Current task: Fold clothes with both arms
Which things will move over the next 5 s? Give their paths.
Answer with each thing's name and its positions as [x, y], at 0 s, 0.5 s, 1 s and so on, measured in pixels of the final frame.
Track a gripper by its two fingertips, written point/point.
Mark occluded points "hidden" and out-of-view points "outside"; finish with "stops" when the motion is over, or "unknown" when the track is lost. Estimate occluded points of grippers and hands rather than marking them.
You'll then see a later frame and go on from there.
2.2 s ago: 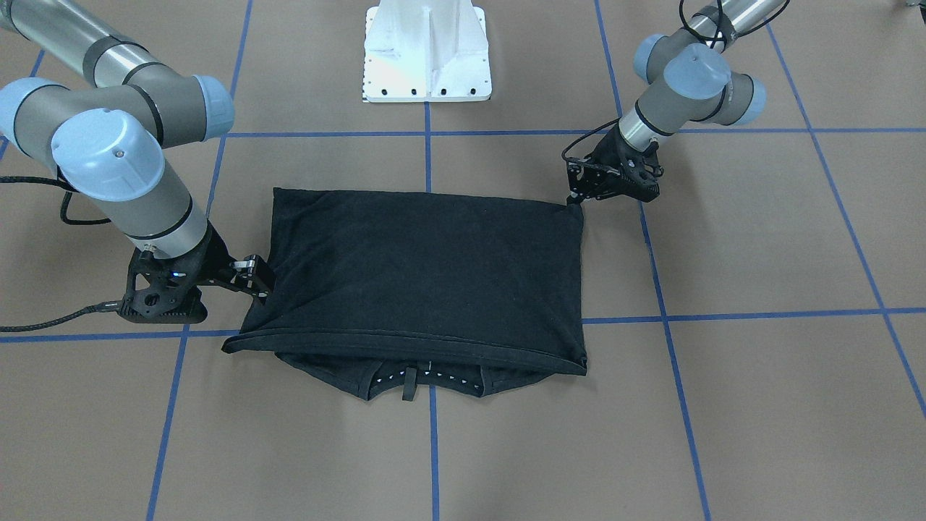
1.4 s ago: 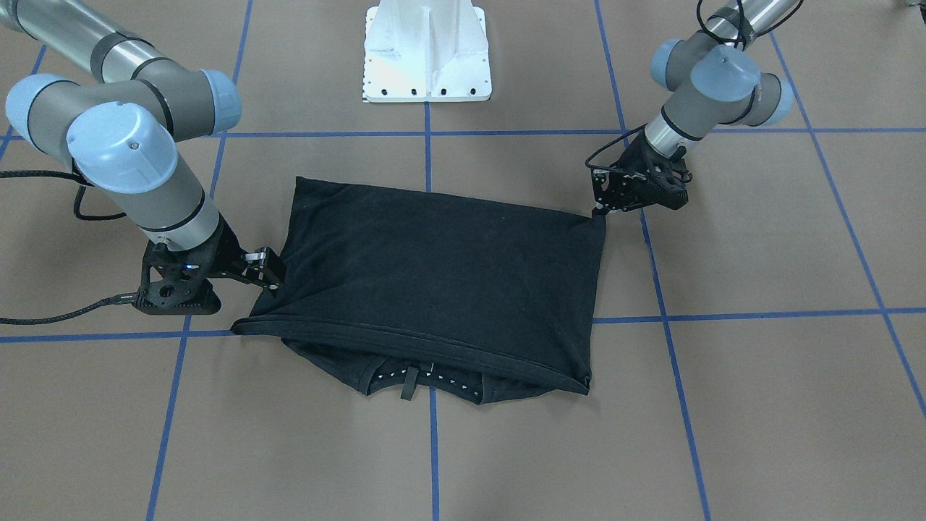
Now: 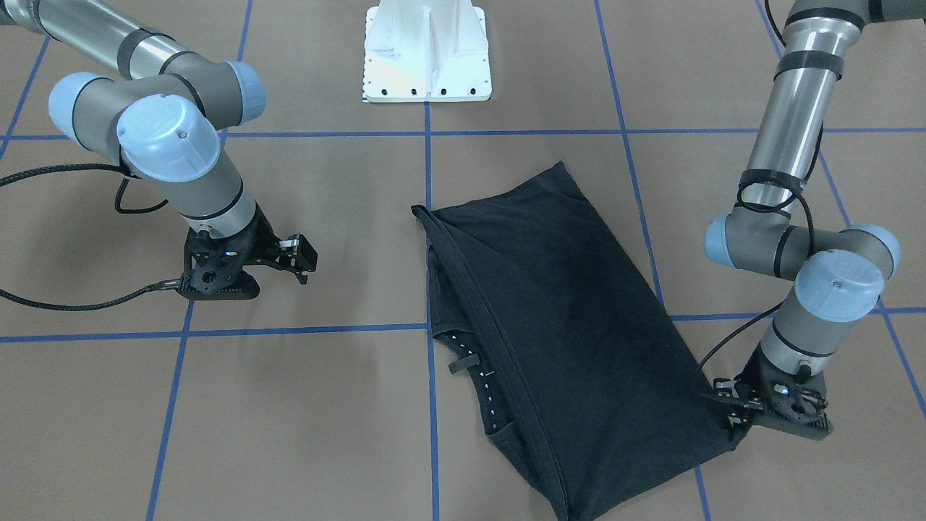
black shirt: [573, 344] [573, 344] [573, 344] [573, 344] [573, 344] [573, 344] [573, 343] [572, 340] [552, 315] [540, 301] [540, 301]
robot's left gripper: [737, 429]/[736, 428] [763, 433]/[728, 420] [791, 398]/[735, 373] [791, 389]/[737, 364] stops
robot's right gripper: [303, 279]/[246, 281] [326, 278]/[270, 277] [394, 282]/[341, 276] [441, 273]/[394, 266] [454, 261]/[411, 255] [447, 261]/[428, 259] [439, 260]/[437, 259] [441, 243]/[439, 243] [443, 189]/[441, 189] [444, 188]/[430, 186] [456, 200]/[410, 196]

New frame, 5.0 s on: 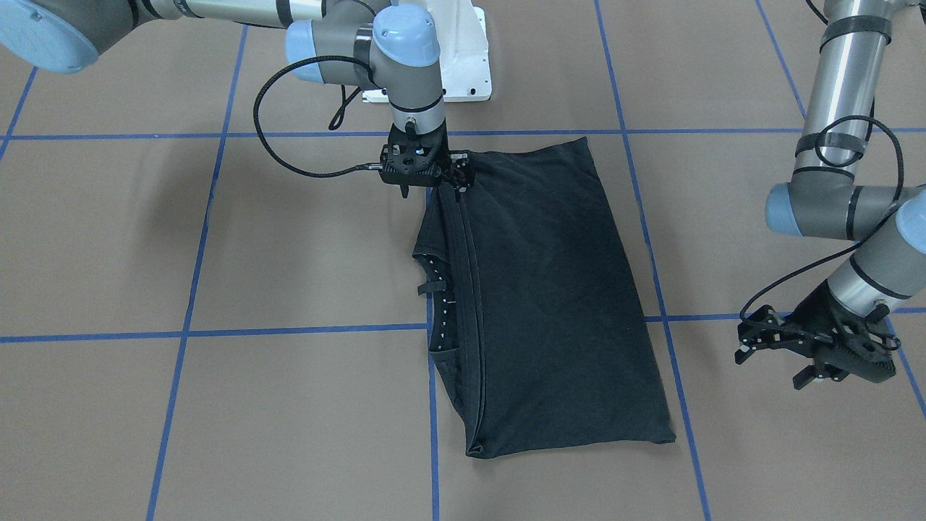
black shirt: [540, 301] [540, 301] [540, 301] [540, 301] [540, 301] [529, 291] [518, 281] [512, 277] stops
robot's right gripper: [455, 200]/[409, 196] [476, 179]/[429, 182] [461, 163]/[427, 169] [450, 167]/[432, 171] [446, 168]/[438, 170] [441, 166]/[441, 166] [399, 157]/[399, 157] [402, 157]/[375, 160] [431, 185]/[384, 189] [450, 220]/[404, 225] [437, 235]/[392, 242]

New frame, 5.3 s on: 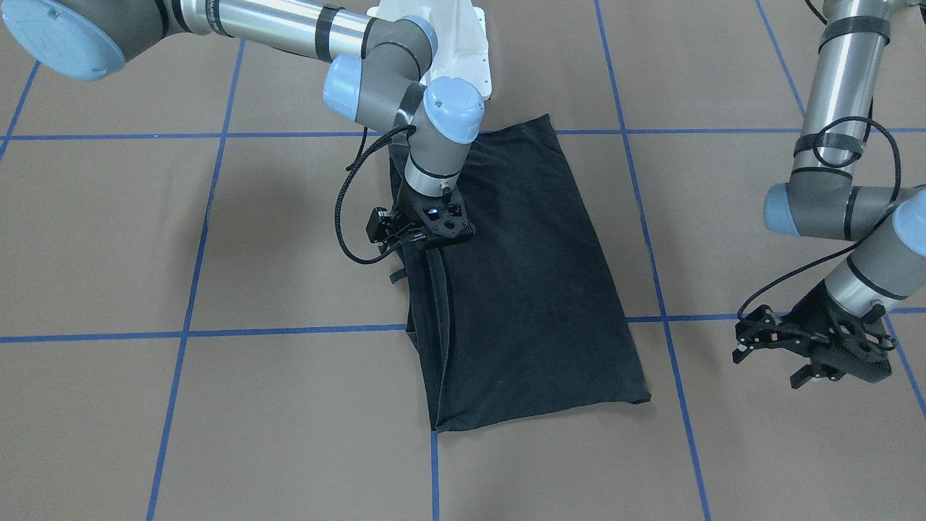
robot's left gripper: [789, 384]/[736, 360] [789, 384]/[735, 360] [784, 380]/[730, 359] [723, 316]/[679, 300] [638, 216]/[602, 203] [585, 150]/[556, 146] [570, 133]/[545, 134] [559, 132]/[536, 133] [546, 128]/[531, 129] [539, 128]/[536, 128] [538, 127]/[538, 127]
robot's right gripper: [428, 242]/[382, 251] [392, 241]/[345, 250] [380, 225]/[330, 233] [383, 199]/[332, 198] [384, 169]/[337, 165] [384, 158]/[338, 152] [385, 157]/[339, 151] [386, 155]/[340, 150] [386, 155]/[340, 150] [387, 154]/[341, 149] [400, 162]/[355, 159]

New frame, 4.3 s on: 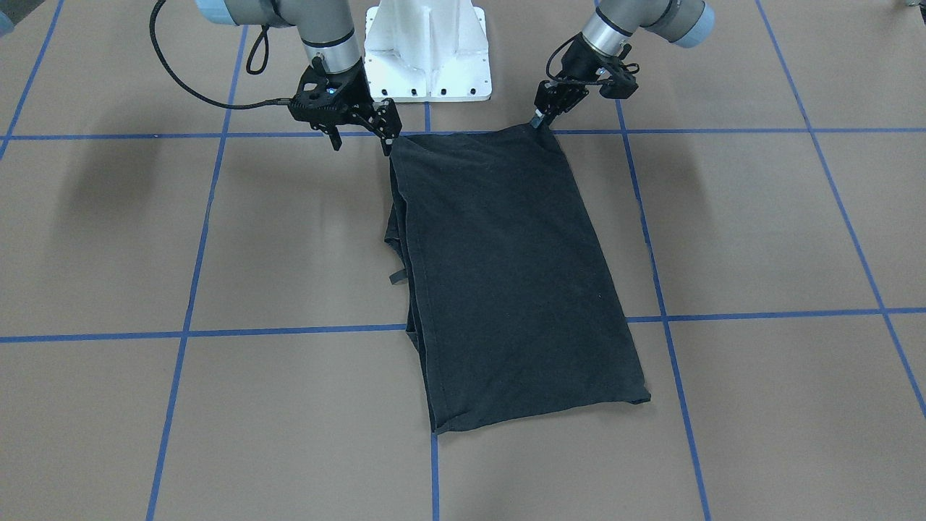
black shirt: [511, 276] [511, 276] [511, 276] [511, 276] [511, 276] [511, 276] [508, 274] [495, 260] [481, 247] [468, 231] [456, 212]
robot's left gripper: [541, 128]/[533, 128] [538, 128]/[538, 128] [538, 127]/[538, 127] [538, 126]/[537, 126] [538, 126]/[538, 126] [538, 126]/[538, 126] [538, 126]/[538, 126] [538, 126]/[538, 126] [536, 120]/[536, 120] [532, 71]/[532, 71] [535, 53]/[535, 53]
robot's right gripper: [386, 154]/[341, 149] [392, 155]/[347, 150] [411, 178]/[367, 175] [415, 192]/[375, 188] [416, 195]/[383, 192] [424, 194]/[397, 192] [424, 193]/[402, 191] [415, 185]/[413, 184] [411, 155]/[409, 154] [394, 116]/[391, 116] [375, 99]/[372, 99]

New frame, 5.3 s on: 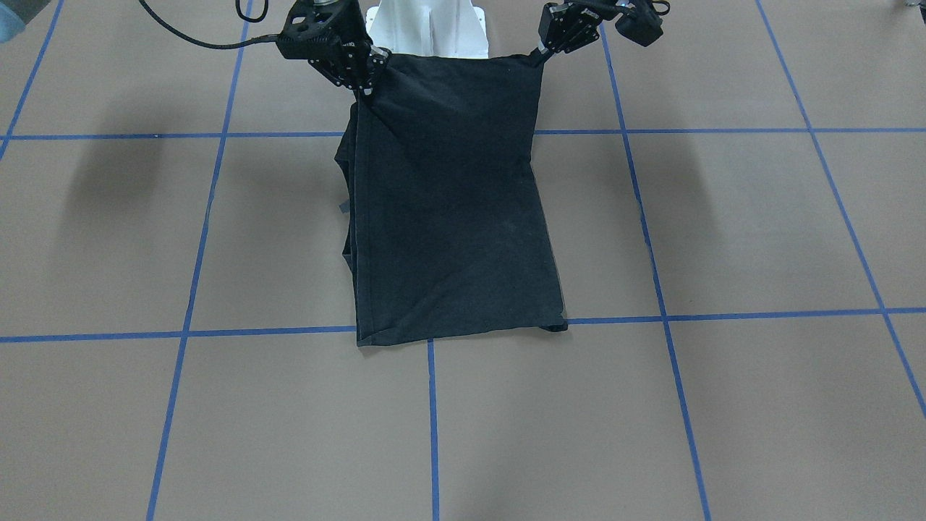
black shirt: [450, 203] [451, 222] [451, 242] [451, 263] [451, 275] [451, 284] [450, 292] stops
robot's left gripper: [533, 65]/[532, 65] [512, 102]/[511, 102] [523, 166]/[522, 166] [530, 232]/[529, 232] [542, 271]/[541, 271] [552, 282]/[551, 283] [574, 297]/[553, 297] [600, 295]/[548, 290] [613, 296]/[560, 286] stops
robot's right gripper: [368, 107]/[366, 107] [374, 144]/[372, 143] [381, 187]/[378, 187] [371, 229]/[368, 228] [377, 268]/[374, 268] [376, 310]/[374, 310] [385, 327]/[368, 323] [431, 286]/[377, 277] [462, 222]/[414, 215] [438, 238]/[435, 238] [434, 276]/[434, 276]

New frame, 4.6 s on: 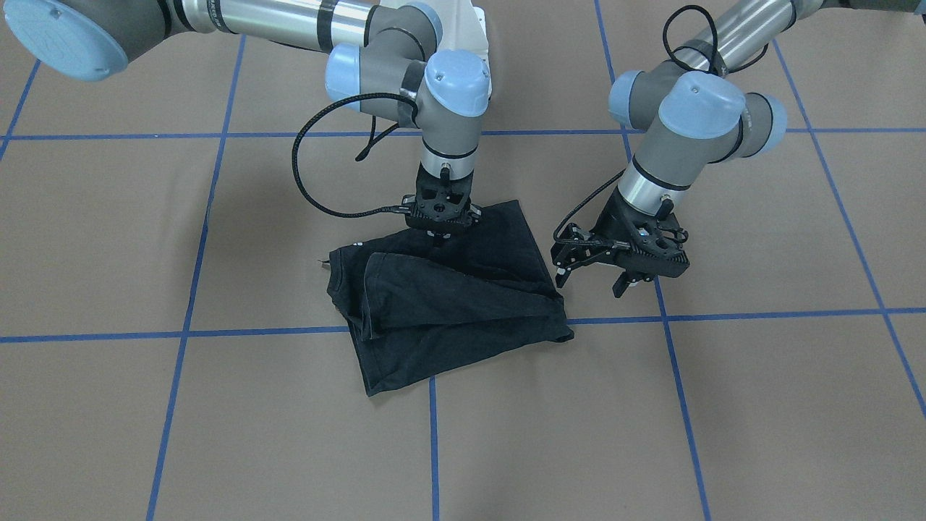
robot's left gripper: [613, 295]/[560, 285] [613, 292]/[560, 282] [614, 283]/[562, 272] [614, 281]/[562, 270] [637, 273]/[585, 261] [713, 269]/[657, 252] [844, 262]/[781, 248] outside/[907, 231] outside outside outside
robot's right gripper: [437, 243]/[437, 243] [432, 283]/[432, 283] [412, 353]/[412, 353] [415, 379]/[415, 379] [400, 361]/[400, 361] [321, 322]/[284, 323] [154, 279]/[83, 288] outside outside outside outside

